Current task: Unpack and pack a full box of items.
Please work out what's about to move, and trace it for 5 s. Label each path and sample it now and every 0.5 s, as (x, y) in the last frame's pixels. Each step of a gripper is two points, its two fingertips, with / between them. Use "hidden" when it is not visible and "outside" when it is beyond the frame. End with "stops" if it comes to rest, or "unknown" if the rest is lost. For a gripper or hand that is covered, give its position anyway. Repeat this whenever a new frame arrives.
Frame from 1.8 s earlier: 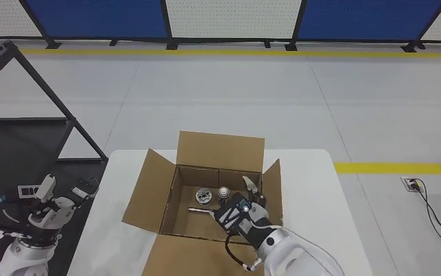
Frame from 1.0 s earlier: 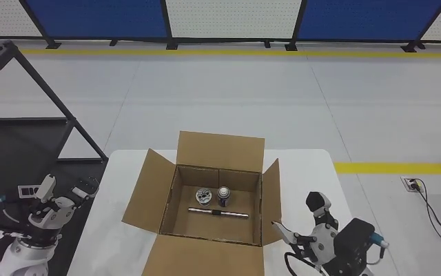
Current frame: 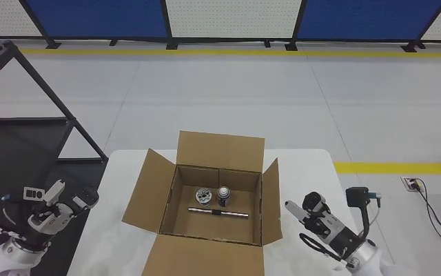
robot's left gripper: (95, 191)/(59, 182) (96, 192)/(64, 181) (115, 196)/(96, 183) (117, 197)/(99, 184) (126, 200)/(117, 184) (138, 198)/(132, 184) (157, 201)/(156, 190) (175, 209)/(180, 195) (159, 182)/(152, 161) (179, 196)/(182, 177) (189, 205)/(196, 186)
robot's right gripper: (286, 204)/(308, 197) (272, 215)/(290, 204) (238, 229)/(252, 208) (223, 223)/(242, 205) (213, 203)/(234, 199) (220, 196)/(240, 199) (221, 199)/(241, 202) (225, 207)/(239, 203) (226, 207)/(240, 204) stops

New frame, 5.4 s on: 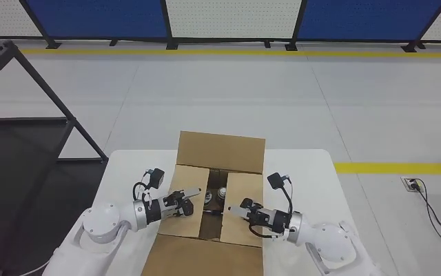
robot's left gripper: (190, 208)/(199, 189) (190, 203)/(197, 185) (179, 194)/(177, 177) (151, 196)/(141, 185) (153, 199)/(142, 186) (145, 189)/(132, 175) (135, 183)/(118, 167) (127, 186)/(107, 169) (127, 188)/(106, 172) (127, 188)/(106, 172) (120, 178)/(99, 159)
robot's right gripper: (230, 208)/(242, 206) (228, 212)/(240, 207) (238, 248)/(237, 224) outside/(253, 260) outside/(262, 261) outside outside/(248, 274) outside/(237, 250) (224, 254)/(232, 225) (223, 254)/(231, 226) (216, 227)/(223, 210)

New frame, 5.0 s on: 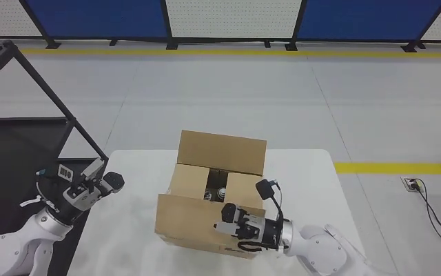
robot's left gripper: (120, 178)/(99, 159) (122, 163)/(114, 142) (132, 160)/(132, 143) (132, 159)/(132, 141) (139, 157)/(140, 140) (133, 159)/(136, 141) (148, 145)/(157, 129) (147, 145)/(159, 130) (162, 145)/(175, 133) (174, 145)/(187, 133) (180, 144)/(192, 134)
robot's right gripper: (216, 227)/(223, 210) (212, 229)/(225, 214) (214, 229)/(230, 218) (213, 226)/(232, 217) (212, 227)/(230, 215) (204, 219)/(226, 207) (213, 224)/(233, 212) (215, 226)/(235, 214) (210, 234)/(230, 218) stops

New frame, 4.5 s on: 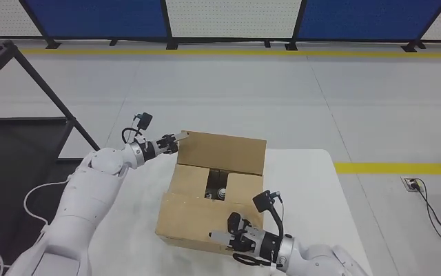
brown cardboard box: (212, 201) (213, 203) (215, 205) (217, 209) (221, 214) (222, 217) stops
robot's left gripper: (174, 145)/(187, 133) (180, 144)/(192, 134) (180, 149)/(189, 144) (182, 155)/(190, 155) (185, 164)/(193, 168) (178, 164)/(186, 173) (175, 164)/(180, 174) (163, 147)/(157, 154) (166, 147)/(159, 151) (185, 160)/(187, 160) (191, 184)/(194, 191)
robot's right gripper: (210, 236)/(230, 220) (211, 233)/(231, 218) (213, 218)/(234, 209) (214, 213)/(234, 207) (214, 211)/(235, 206) (214, 210)/(234, 205) (214, 211)/(235, 206) (216, 215)/(236, 208) (218, 216)/(236, 209) (230, 201)/(239, 204) (236, 195)/(243, 204)

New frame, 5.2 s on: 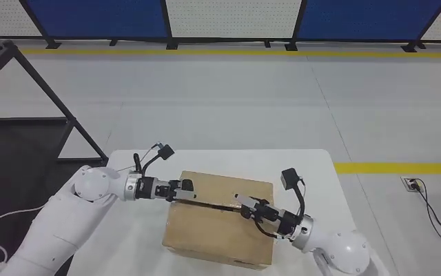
robot's left gripper: (192, 189)/(195, 196) (192, 193)/(196, 200) (192, 191)/(196, 198) (189, 178)/(188, 183) (173, 163)/(156, 167) (165, 160)/(144, 166) (153, 160)/(136, 164) (141, 190)/(116, 193) (139, 202)/(119, 204) (145, 229)/(123, 215) (151, 222)/(131, 199)
robot's right gripper: (237, 194)/(244, 205) (244, 190)/(253, 209) (247, 195)/(258, 214) (245, 197)/(259, 215) (246, 193)/(260, 211) stops

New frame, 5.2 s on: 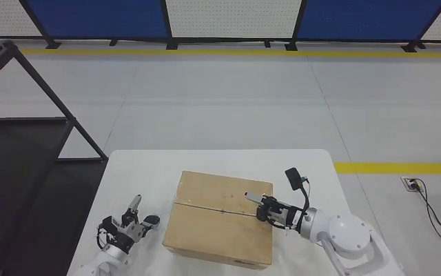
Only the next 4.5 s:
robot's left gripper: (156, 219)/(137, 195) (158, 213)/(139, 193) (150, 223)/(130, 205) (156, 219)/(140, 198) (158, 210)/(140, 189) (158, 209)/(141, 189) (148, 221)/(132, 203) (166, 212)/(152, 192) (151, 212)/(131, 198) (151, 208)/(132, 191)

